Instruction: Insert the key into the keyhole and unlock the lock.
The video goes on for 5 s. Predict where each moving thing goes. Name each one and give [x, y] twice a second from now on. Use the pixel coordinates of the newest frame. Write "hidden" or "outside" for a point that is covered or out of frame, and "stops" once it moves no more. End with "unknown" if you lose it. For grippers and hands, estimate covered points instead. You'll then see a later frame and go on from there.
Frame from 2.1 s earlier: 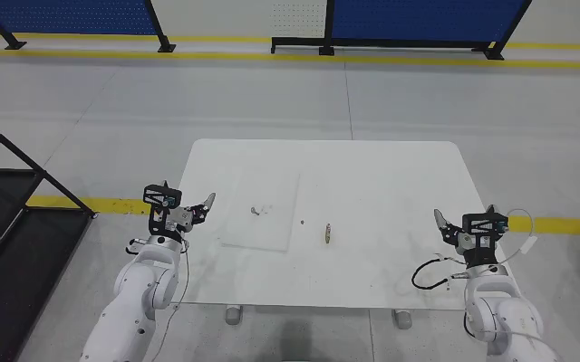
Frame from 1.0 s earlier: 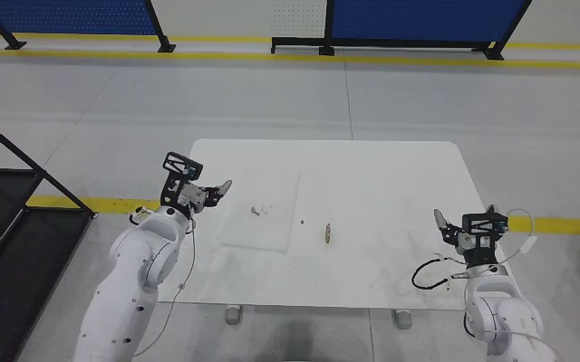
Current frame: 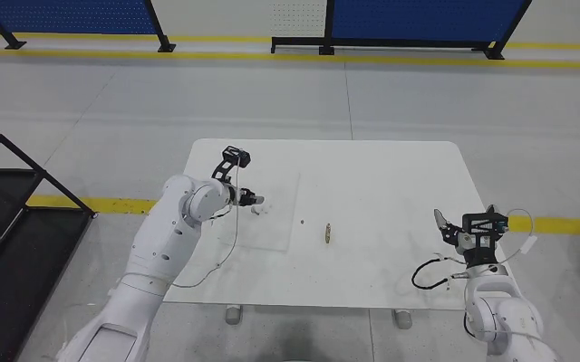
small silver key: [255, 211] [255, 211] [255, 211] [255, 211] [255, 211] [253, 211] [256, 209] [255, 214] [243, 223] [234, 221] [232, 219]
robot's left gripper: [245, 193] [248, 205] [251, 206] [253, 208] [253, 209] [252, 210] [255, 208] [258, 211] [233, 229] [222, 221] [222, 221]
robot's right gripper: [460, 213] [460, 213] [460, 213] [460, 213] [460, 213] [460, 213] [460, 213] [460, 213] [460, 213] [460, 213] [447, 214]

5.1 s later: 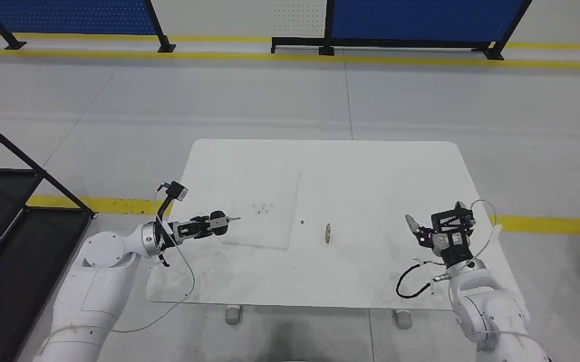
robot's right gripper: [431, 215] [378, 220] [359, 220] [344, 222] [337, 223] [337, 223] [337, 223] [336, 223] [333, 229] [329, 232] [327, 233]

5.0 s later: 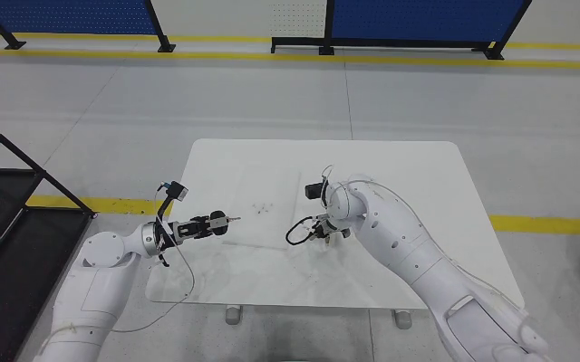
small silver key: [232, 219] [232, 219] [232, 219] [232, 219] [232, 219] [235, 220] [242, 222] [249, 224] [263, 222] [274, 219] [282, 217]
brass padlock: [328, 233] [328, 233] [328, 233] [324, 227] [322, 226] [322, 224] [321, 221] [321, 218] [317, 216] [313, 214] [312, 213]
robot's left gripper: [222, 221] [222, 221] [222, 221] [222, 221] [222, 221] [222, 221] [222, 221] [234, 225] [254, 225] [263, 221] [273, 220]
robot's right gripper: [327, 233] [325, 232] [326, 233] [323, 226] [325, 225] [323, 216] [322, 216] [322, 216] [320, 216] [313, 213] [312, 212]

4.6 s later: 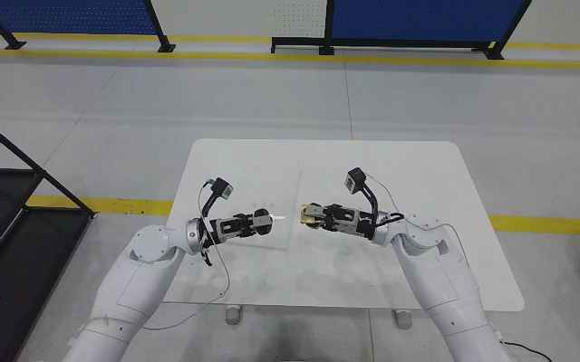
small silver key: [276, 218] [283, 217] [289, 215] [290, 213] [291, 213] [292, 214] [289, 211] [281, 205] [275, 202] [273, 202] [276, 208]
robot's left gripper: [265, 220] [274, 219] [279, 217] [280, 214] [281, 214] [282, 214] [282, 212] [272, 206] [268, 208] [266, 201] [271, 214]

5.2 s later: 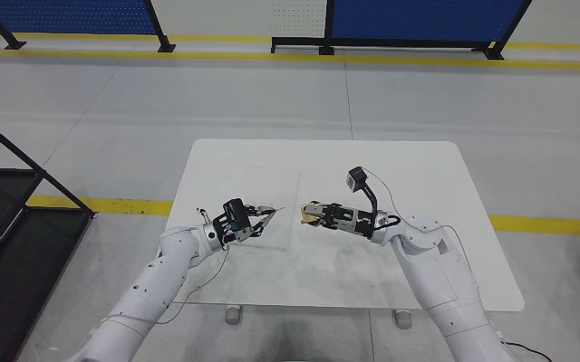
small silver key: [277, 210] [279, 215] [280, 220] [280, 222] [278, 225] [282, 224] [283, 227] [284, 227] [285, 227] [285, 225] [285, 221]
robot's left gripper: [271, 214] [272, 213] [271, 227] [272, 226] [268, 228] [271, 227] [272, 230] [273, 230] [274, 229] [275, 227] [275, 222]
robot's right gripper: [312, 211] [312, 211] [312, 211] [312, 211] [312, 211] [309, 214] [304, 217] [303, 219] [303, 219] [303, 219] [304, 213]

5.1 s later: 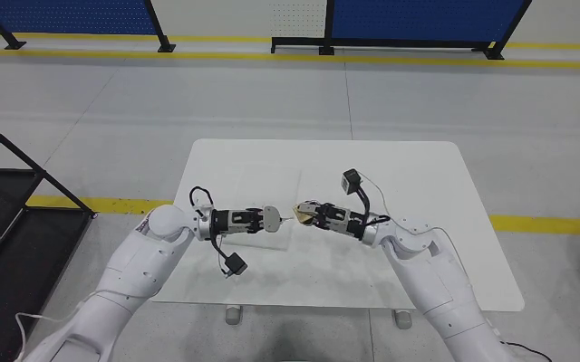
small silver key: [285, 220] [283, 212] [287, 212] [287, 211] [287, 209] [288, 208] [289, 208] stops
brass padlock: [304, 213] [311, 201] stops
robot's left gripper: [275, 221] [273, 214] [277, 215] [278, 214] [278, 211] [279, 211] [280, 210] stops
robot's right gripper: [306, 210] [312, 199] stops

